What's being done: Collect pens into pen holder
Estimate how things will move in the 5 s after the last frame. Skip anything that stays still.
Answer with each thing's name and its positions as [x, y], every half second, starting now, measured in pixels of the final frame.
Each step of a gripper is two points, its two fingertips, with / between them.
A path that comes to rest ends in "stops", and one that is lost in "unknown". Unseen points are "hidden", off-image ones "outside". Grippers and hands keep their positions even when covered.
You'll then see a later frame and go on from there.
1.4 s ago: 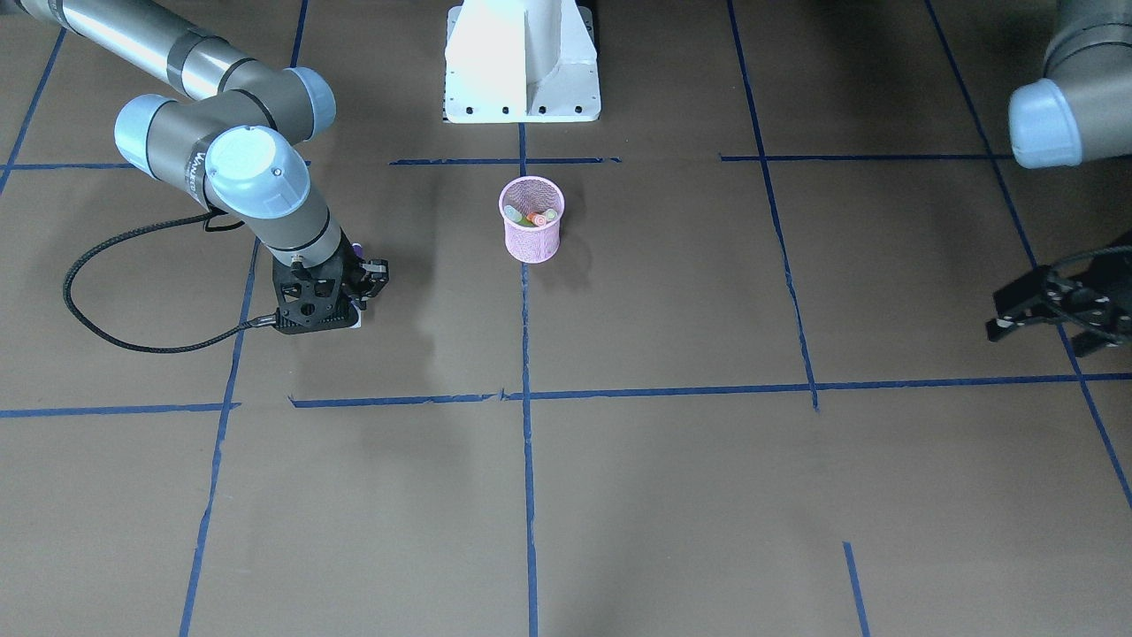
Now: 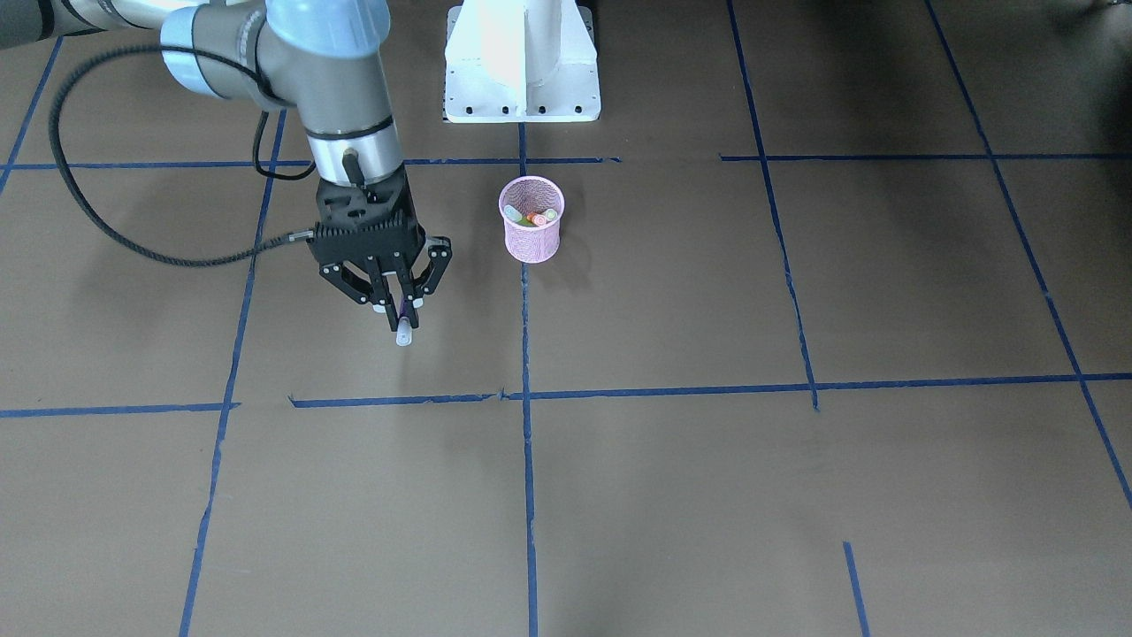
purple highlighter pen: [400, 315] [452, 245] [510, 195] [541, 175] [545, 181] [542, 196] [537, 209] [533, 222] stops
robot's right gripper: [412, 324]/[398, 326] [443, 268]/[428, 271] [525, 210]/[511, 213] [553, 183]/[541, 187] [551, 201]/[539, 204] [550, 202]/[537, 206] [570, 193]/[509, 210] [525, 229]/[454, 247] [340, 297]/[255, 320] [135, 350]/[43, 375] outside

